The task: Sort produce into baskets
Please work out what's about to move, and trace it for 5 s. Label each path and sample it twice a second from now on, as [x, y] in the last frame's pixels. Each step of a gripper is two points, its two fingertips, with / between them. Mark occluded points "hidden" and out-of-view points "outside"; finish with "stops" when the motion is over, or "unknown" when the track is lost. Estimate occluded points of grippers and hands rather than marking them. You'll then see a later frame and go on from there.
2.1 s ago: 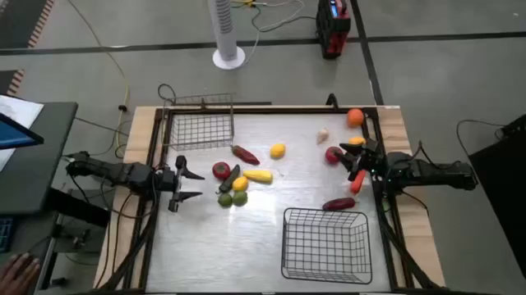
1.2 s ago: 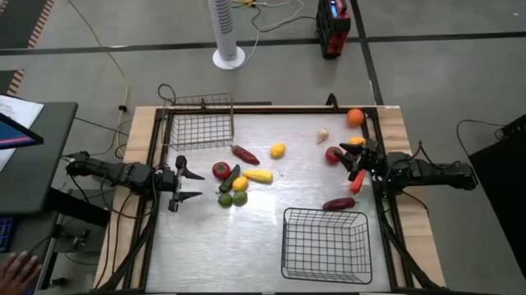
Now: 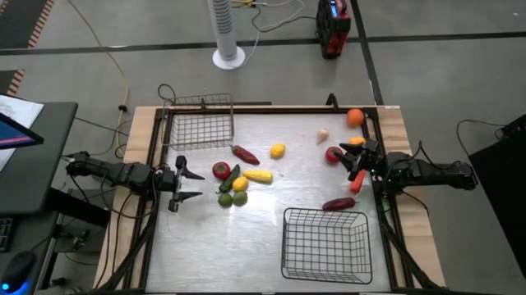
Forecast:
robot's left gripper: [205, 181]/[203, 193] [205, 181]/[203, 193] [205, 181]/[203, 193] [205, 180]/[203, 193] [200, 173]/[197, 186] [198, 166]/[196, 178] [186, 145]/[186, 156] [208, 140]/[212, 150] [217, 146]/[221, 157] [216, 154]/[217, 166] [216, 155]/[218, 167]
robot's right gripper: [334, 153]/[340, 144] [334, 153]/[340, 144] [334, 153]/[340, 144] [334, 153]/[340, 144] [334, 153]/[340, 144] [335, 150]/[340, 142] [333, 151]/[336, 140] [296, 162]/[301, 151] [263, 172]/[267, 160] [258, 180]/[261, 167] [264, 183]/[266, 171]

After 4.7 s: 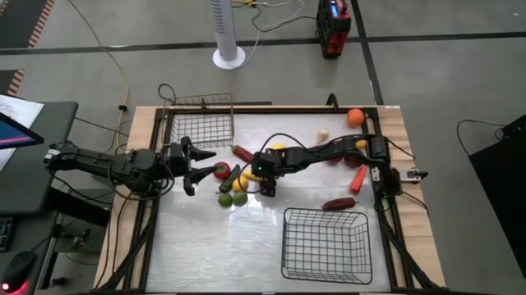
yellow corn cob: [257, 176] [251, 159] [245, 142] [215, 118] [211, 133] [214, 134] [216, 136] stops
red chili pepper: [245, 155] [245, 155] [245, 155] [245, 155] [245, 155] [245, 155] [245, 155] [245, 155] [243, 156] [234, 142] [224, 125]
green lime: [240, 198] [242, 203] [245, 208] stops
robot's left gripper: [216, 154]/[218, 166] [216, 157]/[217, 169] [208, 146]/[211, 158] [200, 132]/[206, 143] [203, 140]/[208, 151] [201, 136]/[207, 148] [202, 145]/[206, 157] [200, 142]/[204, 153] stops
robot's right gripper: [261, 184]/[263, 170] [264, 180]/[266, 172] [252, 149]/[256, 138] [221, 126]/[225, 116] [213, 125]/[217, 111] [241, 149]/[243, 134] [245, 156]/[249, 142] [245, 158]/[249, 145] [245, 161]/[249, 150] [256, 153]/[257, 148] [239, 129]/[242, 122]

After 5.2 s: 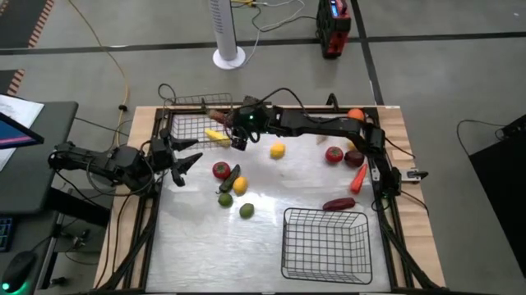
red chili pepper: [220, 118] [209, 119] [202, 125] stops
yellow lemon: [278, 151] [278, 151] [278, 151] hidden hidden [291, 168] [302, 201] [301, 211] [301, 221] [300, 229] [300, 229]
robot's left gripper: [199, 141]/[203, 153] [198, 141]/[203, 152] [198, 141]/[203, 153] [199, 143]/[203, 155] [199, 143]/[203, 155] [199, 142]/[203, 155] [199, 143]/[203, 155] [199, 143]/[203, 155] [201, 145]/[204, 157] [204, 150]/[207, 162] [210, 152]/[213, 164]
robot's right gripper: [227, 126]/[230, 117] [241, 134]/[246, 121] [275, 152]/[276, 139] [279, 158]/[278, 145] [284, 156]/[282, 146] [291, 178]/[289, 166] [300, 212]/[299, 198] [302, 231]/[301, 211] [301, 191]/[302, 172] [334, 175]/[342, 160] [338, 167]/[348, 155]

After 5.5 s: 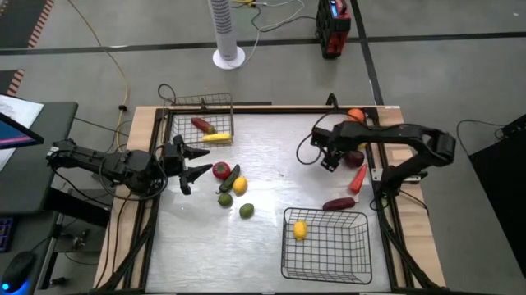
red tomato: hidden [326, 152] [323, 152] hidden hidden hidden hidden hidden [299, 212] [311, 226] [324, 259]
robot's right gripper: [334, 160]/[346, 144] [329, 159]/[340, 146] [325, 160]/[335, 146] [320, 155]/[332, 140] [316, 151]/[327, 135] [320, 152]/[330, 136] [320, 148]/[329, 135] [293, 157]/[302, 144] [295, 218]/[293, 200] [311, 242]/[312, 222] [321, 228]/[327, 208]

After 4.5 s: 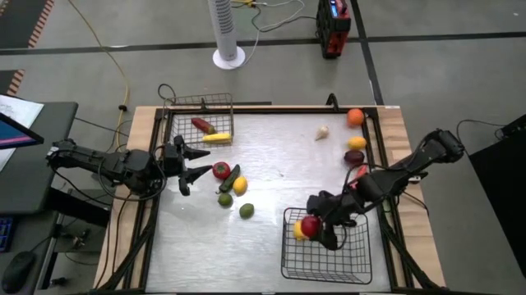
yellow lemon: [300, 229] [300, 230] [302, 218] [302, 219] [301, 228] stops
red tomato: [311, 226] [324, 259] [324, 249] [324, 250] [326, 255] [326, 261] stops
large black wire basket: [326, 245] [326, 245] [326, 234] [326, 236] [327, 242] stops
robot's right gripper: [311, 242]/[312, 222] [321, 228]/[327, 208] [318, 215]/[324, 196] [306, 179]/[317, 160] [303, 201]/[309, 181] [307, 162]/[318, 145] [313, 137]/[328, 125] [342, 157]/[356, 143] [349, 163]/[363, 150] [350, 167]/[362, 155] [345, 169]/[356, 157]

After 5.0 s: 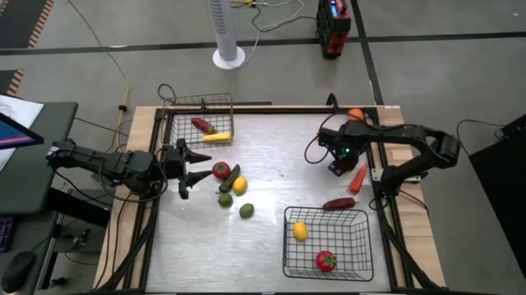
dark red apple: [348, 160] [316, 191] [325, 227] [325, 235] [325, 238] stops
robot's right gripper: [345, 169]/[356, 157] [316, 200]/[321, 185] [326, 237]/[333, 219] [335, 216]/[345, 198] [344, 182]/[357, 167] [355, 181]/[361, 165] [363, 186]/[364, 169] [363, 186]/[362, 169] [360, 187]/[358, 170] [353, 181]/[351, 165] [347, 178]/[346, 166]

